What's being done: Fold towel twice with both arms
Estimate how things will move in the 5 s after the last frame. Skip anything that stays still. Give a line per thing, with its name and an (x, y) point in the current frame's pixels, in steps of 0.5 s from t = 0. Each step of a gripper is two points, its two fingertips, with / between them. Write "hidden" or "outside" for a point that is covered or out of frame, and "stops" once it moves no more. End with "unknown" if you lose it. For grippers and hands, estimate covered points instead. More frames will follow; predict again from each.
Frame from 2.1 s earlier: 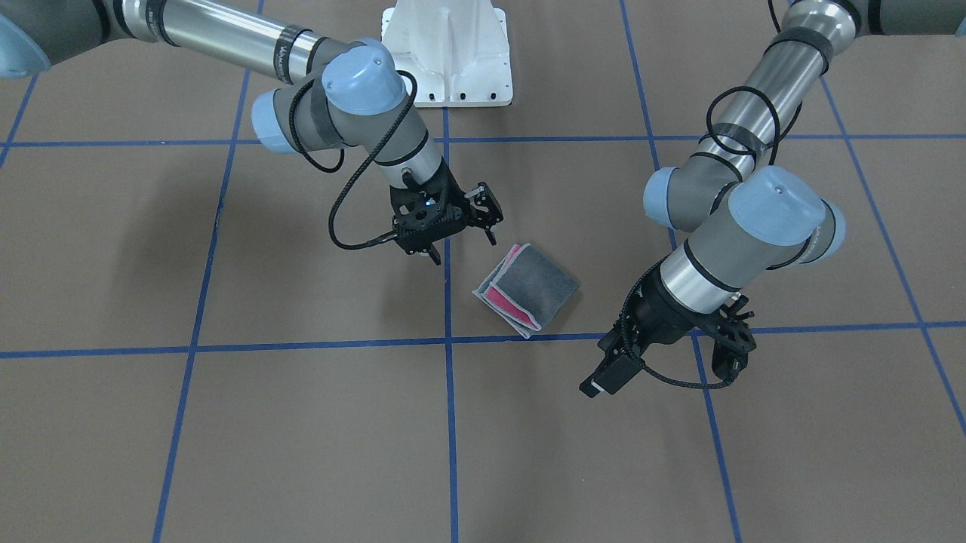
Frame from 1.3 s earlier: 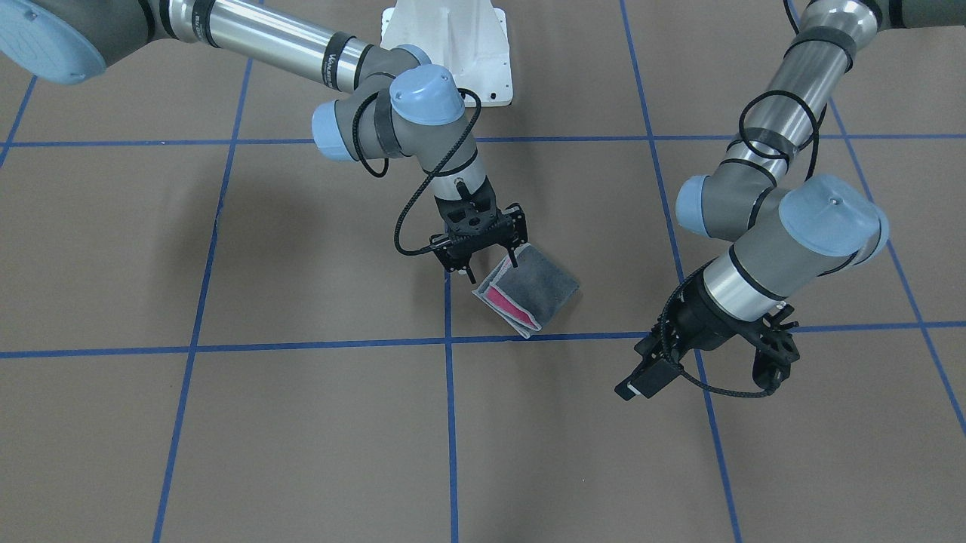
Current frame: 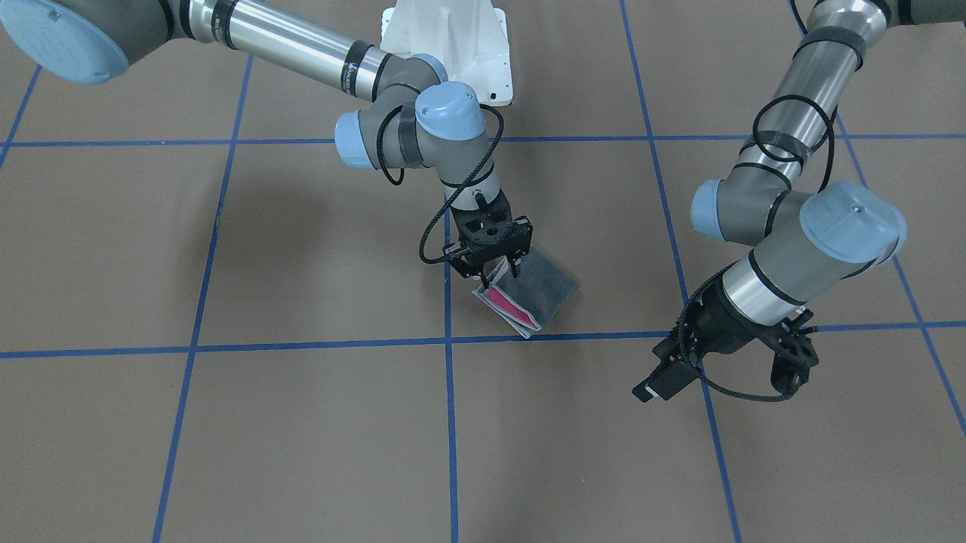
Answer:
robot's right gripper: (515, 277)/(488, 288) (513, 280)/(488, 290) (507, 284)/(494, 289) (501, 287)/(501, 287) (500, 287)/(500, 287) (508, 284)/(488, 292) (509, 284)/(486, 293) (502, 288)/(493, 291) (499, 290)/(499, 290) (496, 299)/(496, 299) (484, 308)/(484, 308)

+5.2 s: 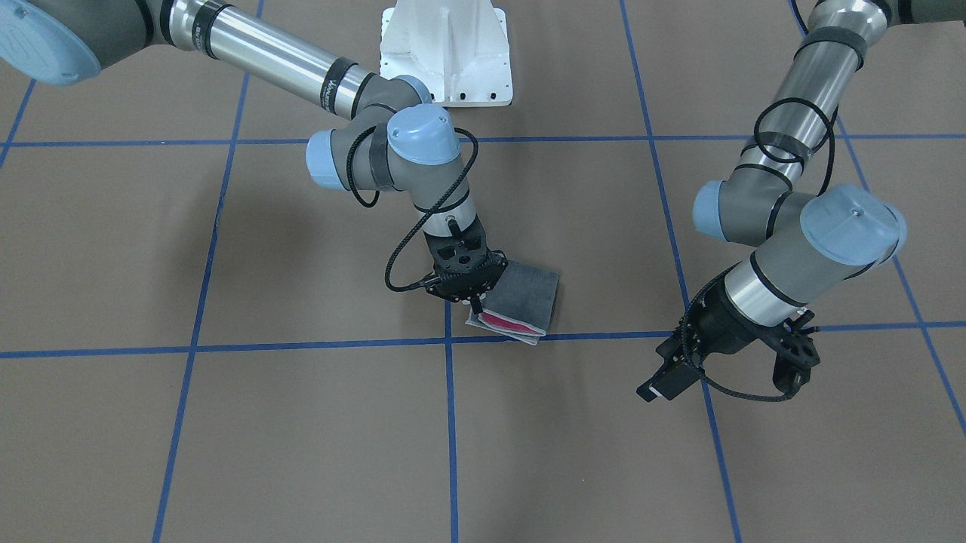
robot's left gripper: (660, 357)/(642, 395) (659, 357)/(641, 394) (665, 355)/(647, 391) (737, 361)/(714, 389) (848, 363)/(815, 383) (962, 322)/(897, 333) outside/(952, 249) outside outside outside outside
robot's right gripper: (479, 313)/(479, 313) (468, 326)/(466, 327) (445, 342)/(409, 355) (348, 362)/(287, 381) (195, 365)/(120, 384) (14, 321)/outside outside outside outside outside outside

